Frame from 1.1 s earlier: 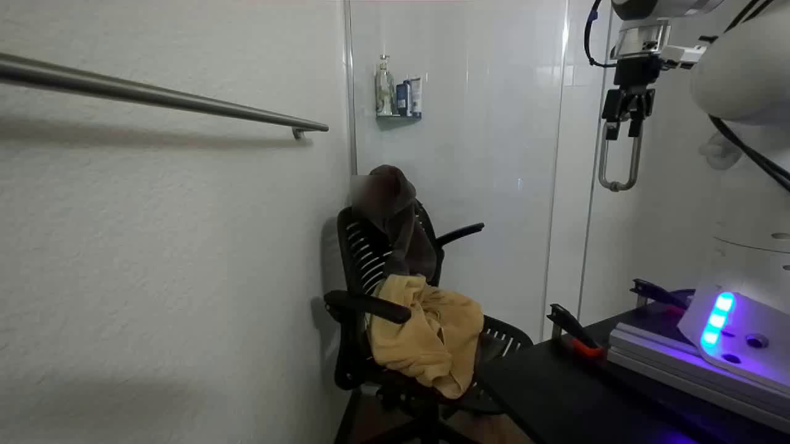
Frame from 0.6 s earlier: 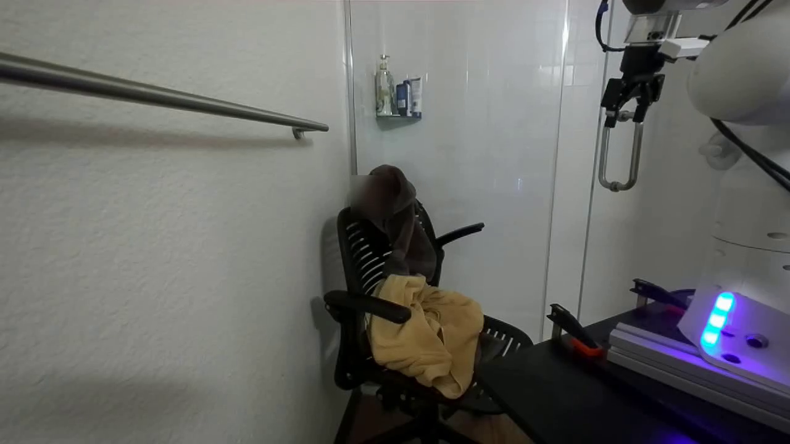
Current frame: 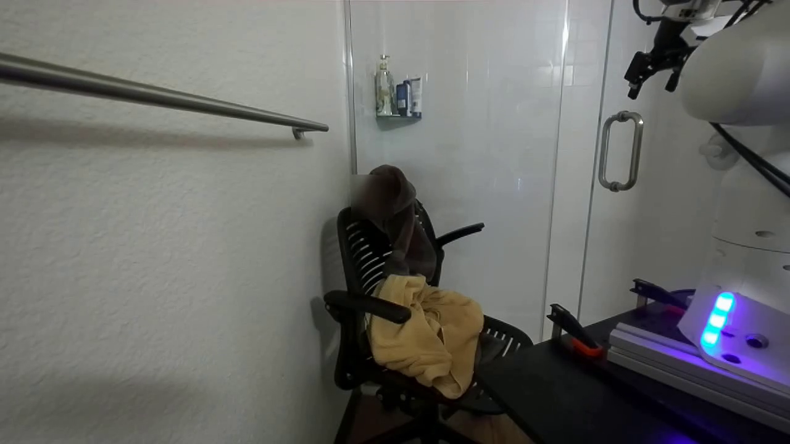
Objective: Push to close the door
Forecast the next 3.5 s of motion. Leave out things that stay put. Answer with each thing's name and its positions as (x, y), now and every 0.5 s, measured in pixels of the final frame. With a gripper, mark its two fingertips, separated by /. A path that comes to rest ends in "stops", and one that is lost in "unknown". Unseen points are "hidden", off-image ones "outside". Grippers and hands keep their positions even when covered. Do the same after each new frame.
glass shower door with metal handle: (676, 173) (676, 173) (676, 173) (673, 173) (663, 172) (650, 171) (643, 170) (643, 170)
black two-finger gripper: (632, 99)/(669, 91) (617, 95)/(654, 89) (602, 91)/(639, 88) (587, 98)/(619, 94) (580, 102)/(612, 97) (569, 109)/(599, 103) (557, 119)/(584, 115) (558, 120)/(585, 116)

